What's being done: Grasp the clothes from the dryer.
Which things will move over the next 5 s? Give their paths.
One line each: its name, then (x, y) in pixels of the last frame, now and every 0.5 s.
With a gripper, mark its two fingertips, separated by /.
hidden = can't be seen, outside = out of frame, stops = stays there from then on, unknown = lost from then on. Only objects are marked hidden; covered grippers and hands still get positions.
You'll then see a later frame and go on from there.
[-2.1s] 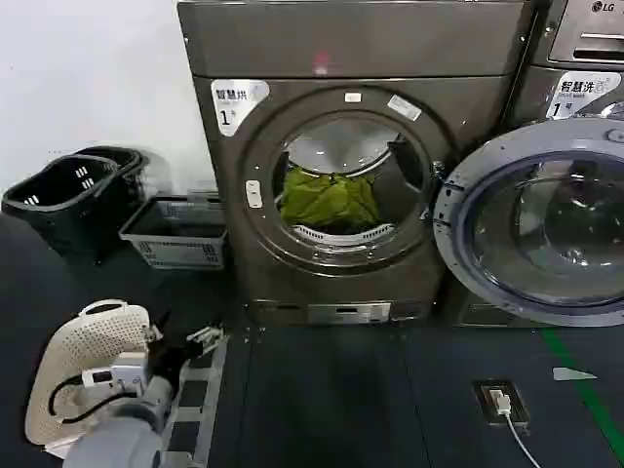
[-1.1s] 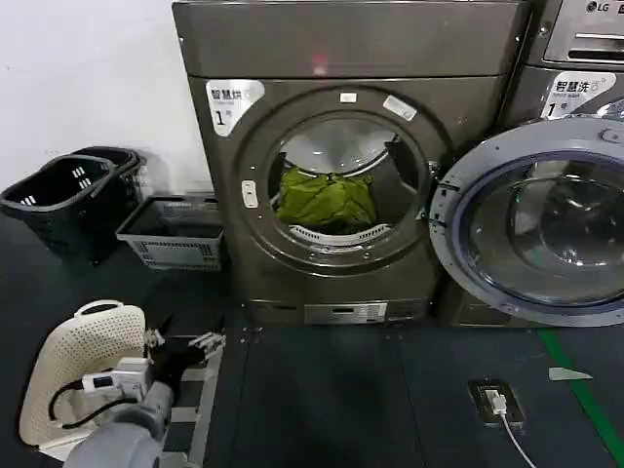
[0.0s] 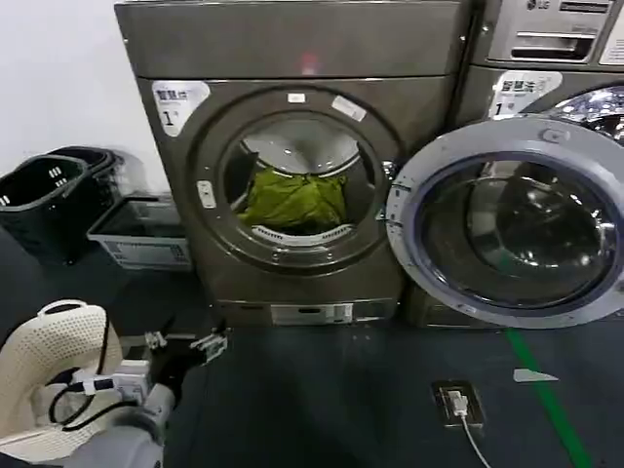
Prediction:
green garment: (295, 200) (284, 200) (273, 201) (256, 202) (258, 207) (260, 212) (256, 220) (255, 230) (251, 243) (248, 257) (246, 272)
robot gripper: (175, 314)/(225, 316) (175, 313)/(226, 315) (176, 312)/(227, 315) (178, 312)/(229, 314) (181, 312)/(232, 314) (184, 312)/(234, 315) (186, 312)/(235, 317) (188, 314)/(237, 319) (193, 314)/(241, 320) stops

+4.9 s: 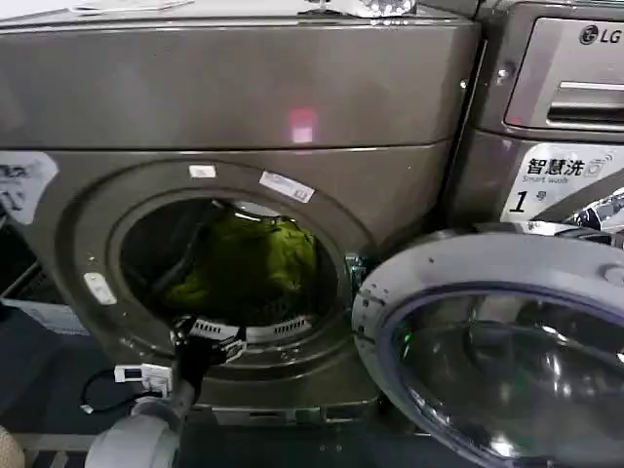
green garment: (247, 269) (243, 284) (239, 299) stops
robot gripper: (196, 316)/(244, 325) (198, 311)/(246, 320) (200, 307)/(247, 315) (208, 282)/(252, 289) (214, 259)/(254, 267) (221, 261)/(256, 273) (220, 280)/(249, 295) (217, 294)/(245, 309) (222, 304)/(251, 321) (228, 312)/(252, 328) (235, 314)/(252, 324)

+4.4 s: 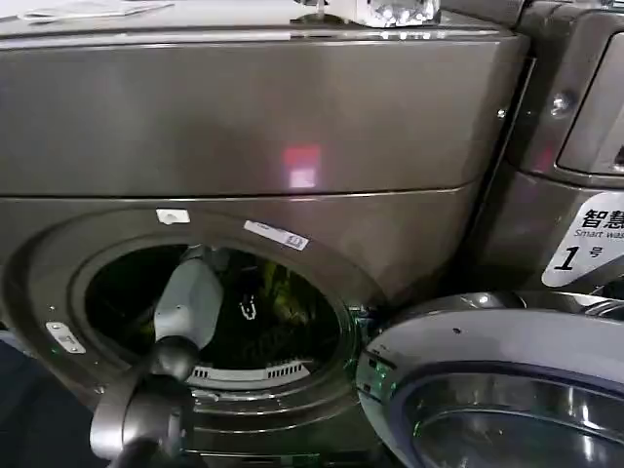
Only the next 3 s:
green garment: (238, 302) (240, 302) (243, 301) (244, 297) (244, 290) (245, 281) (243, 275)
robot gripper: (226, 312)/(253, 329) (234, 314)/(252, 325) (241, 315)/(251, 321) (242, 297)/(249, 301) (243, 268)/(250, 272) (242, 248)/(249, 252) (240, 242)/(246, 246)

